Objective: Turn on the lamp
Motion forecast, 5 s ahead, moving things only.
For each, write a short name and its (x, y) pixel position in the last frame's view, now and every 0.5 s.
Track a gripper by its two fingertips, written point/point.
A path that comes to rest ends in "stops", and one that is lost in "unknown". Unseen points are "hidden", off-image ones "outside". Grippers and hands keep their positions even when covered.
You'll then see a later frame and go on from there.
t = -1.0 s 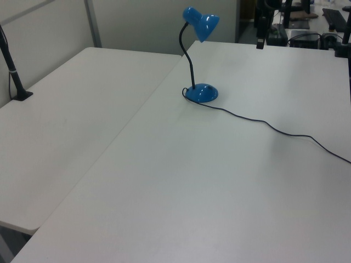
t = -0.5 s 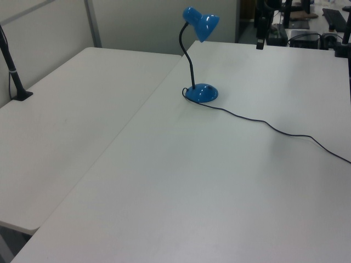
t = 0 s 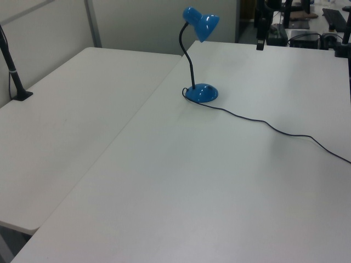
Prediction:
gripper: (265, 39)/(260, 50) (265, 39)/(274, 49) (258, 54)/(263, 60) (245, 66)/(245, 66) (230, 73)/(230, 73) (217, 76)/(217, 76) (213, 82)/(212, 82) (212, 82)/(212, 83) (211, 86)/(211, 86) stops

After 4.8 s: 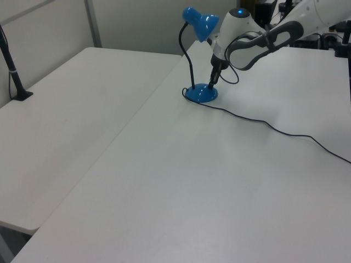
gripper: (211, 86)/(211, 86) (211, 86)/(211, 86) (211, 86)/(211, 86) (210, 86)/(210, 86) (210, 86)/(210, 86) (210, 86)/(210, 87) (210, 86)/(210, 87) (210, 86)/(210, 86) (227, 80)/(227, 80) (242, 71)/(242, 71) (260, 45)/(260, 53)

